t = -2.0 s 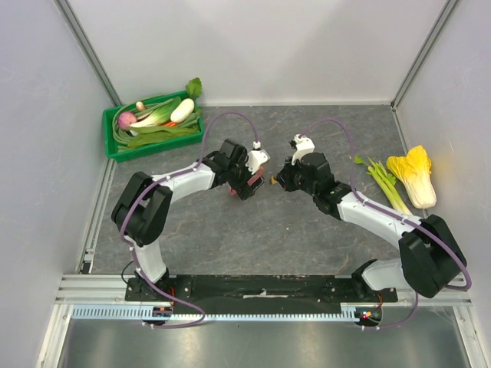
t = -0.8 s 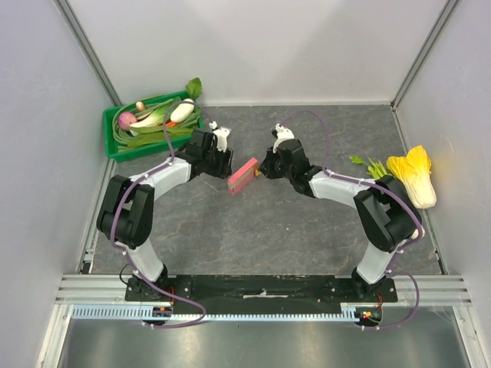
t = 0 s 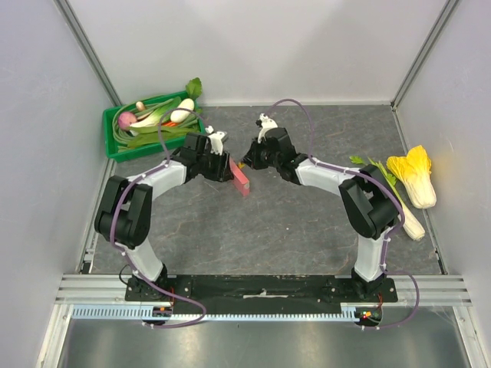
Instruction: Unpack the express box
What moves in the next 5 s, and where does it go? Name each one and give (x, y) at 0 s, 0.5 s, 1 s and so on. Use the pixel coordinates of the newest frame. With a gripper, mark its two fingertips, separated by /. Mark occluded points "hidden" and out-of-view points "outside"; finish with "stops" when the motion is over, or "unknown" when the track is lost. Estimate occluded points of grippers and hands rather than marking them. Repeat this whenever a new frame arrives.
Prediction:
pink cardboard box: (239, 176) (236, 176) (236, 176) (236, 176) (236, 177) (236, 181) (238, 178) (246, 174) stops
yellow utility knife: (249, 159) (251, 152) (250, 166) (245, 183) (251, 186) (253, 186) (258, 182) (269, 171) stops
robot's left gripper: (225, 175)/(233, 177) (208, 148)/(219, 150) (185, 120)/(207, 118) (229, 150)/(240, 150) (241, 153)/(252, 155) (237, 168)/(247, 170) (228, 162)/(239, 165) (223, 160)/(235, 161) (225, 164)/(237, 164) (229, 154)/(242, 154) (236, 163)/(245, 163)
robot's right gripper: (244, 160)/(245, 160) (246, 147)/(247, 147) (248, 167)/(248, 167) (240, 184)/(241, 184) (248, 185)/(248, 184) (251, 184)/(251, 184) (252, 182)/(253, 182) (270, 170)/(270, 170) (268, 161)/(268, 161) (266, 171)/(267, 171) (263, 172)/(263, 172)

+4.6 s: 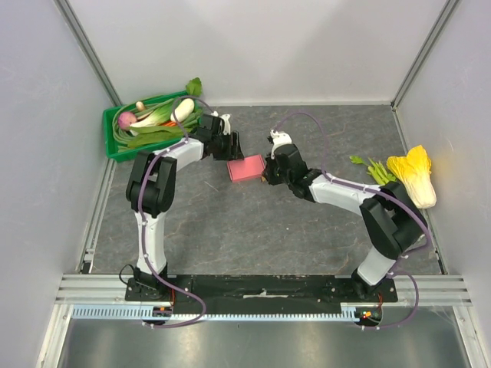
pink cardboard box: (246, 169) (245, 173) (244, 178) (244, 181) (244, 181) (244, 181) (245, 180) (245, 180) (245, 180) (247, 180) (248, 177)
robot's left gripper: (231, 158)/(243, 158) (235, 167)/(243, 167) (230, 180)/(239, 180) (230, 177)/(239, 176) (230, 178)/(239, 177) (229, 178)/(239, 176) (228, 177)/(238, 176) (232, 178)/(242, 177) (232, 181)/(241, 179) (237, 184)/(246, 181) (243, 184)/(247, 182)

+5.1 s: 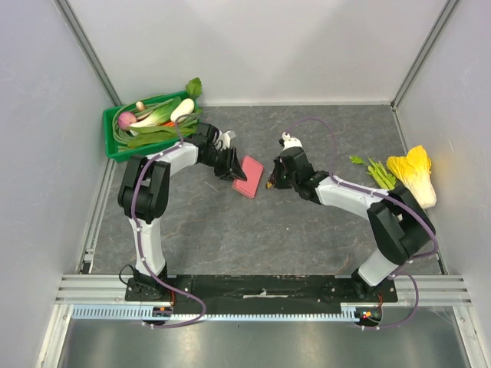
pink cardboard box: (248, 176) (254, 184) (249, 192) (248, 194) (249, 193) (250, 195) stops
yellow utility knife: (275, 179) (289, 165) (301, 167) (301, 167) (295, 169) (295, 171) (294, 173) (293, 174) (293, 176) (291, 177) (289, 175)
robot's left gripper: (242, 181)/(246, 179) (248, 178)/(252, 181) (240, 190)/(245, 198) (242, 188)/(247, 197) (244, 193)/(247, 198) (246, 194)/(249, 199) (247, 190)/(252, 201) (251, 190)/(255, 199) (252, 195)/(255, 200) stops
robot's right gripper: (272, 179)/(273, 179) (286, 160)/(287, 160) (298, 166)/(299, 166) (296, 166)/(297, 166) (286, 169)/(286, 169) (287, 173)/(288, 173) (287, 174)/(287, 174) (286, 175)/(286, 175) (285, 176)/(286, 176) (284, 176)/(284, 176) (280, 178)/(281, 178)

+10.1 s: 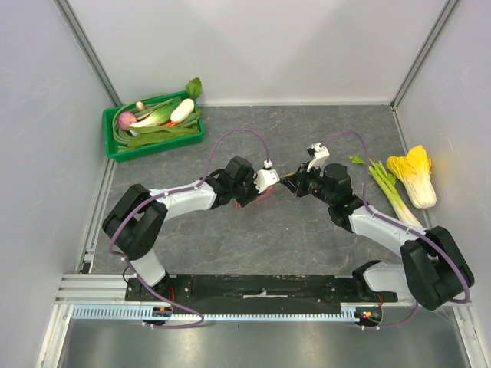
pink cardboard box: (253, 194) (253, 194) (252, 193) (252, 193) (252, 193) (253, 192) (253, 193) (252, 193) (251, 184) (245, 187) (239, 189)
yellow utility knife: (289, 178) (291, 178) (304, 163) (307, 172) (309, 177) (309, 179) (309, 179) (309, 179) (309, 179) hidden hidden
robot's left gripper: (253, 192)/(255, 197) (253, 191)/(256, 197) (256, 175)/(266, 195) (247, 149)/(262, 169) (228, 135)/(249, 150) (253, 188)/(258, 197) (249, 220)/(255, 224) (242, 201)/(250, 203) (238, 186)/(245, 185) (231, 186)/(237, 183) (205, 187)/(213, 180)
robot's right gripper: (281, 180)/(281, 180) (284, 179)/(284, 179) (298, 161)/(299, 161) (297, 173)/(304, 176) (309, 163)/(328, 172) (273, 152)/(278, 152) (255, 168)/(256, 168) (265, 182)/(265, 182) (258, 184)/(258, 184) (245, 182)/(245, 182) (242, 182)/(248, 180)

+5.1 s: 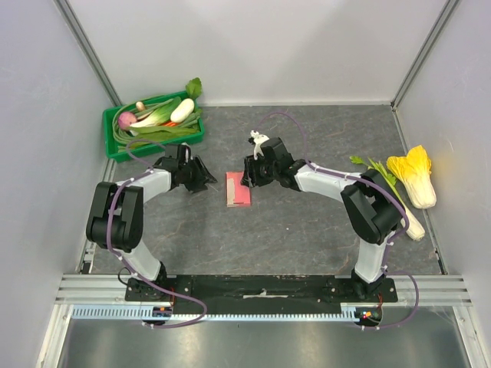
pink cardboard box: (238, 189) (238, 189) (238, 189) (237, 189) (237, 189) (236, 189) (235, 187) (234, 182) (232, 180) stops
robot's left gripper: (208, 187)/(216, 181) (220, 189)/(225, 185) (221, 191)/(225, 188) (219, 189)/(223, 187) (216, 190)/(219, 188) (218, 190)/(223, 188) (225, 192)/(225, 192) (223, 185)/(223, 185) (222, 182)/(222, 182) (221, 178)/(221, 178) (217, 175)/(217, 175)
robot's right gripper: (242, 183)/(251, 180) (243, 186)/(253, 183) (245, 187)/(251, 185) (245, 186)/(249, 185) (245, 186)/(250, 185) (245, 186)/(250, 185) (245, 186)/(249, 185) (243, 176)/(258, 173) (231, 171)/(249, 165) (230, 182)/(246, 176) (240, 179)/(255, 175)

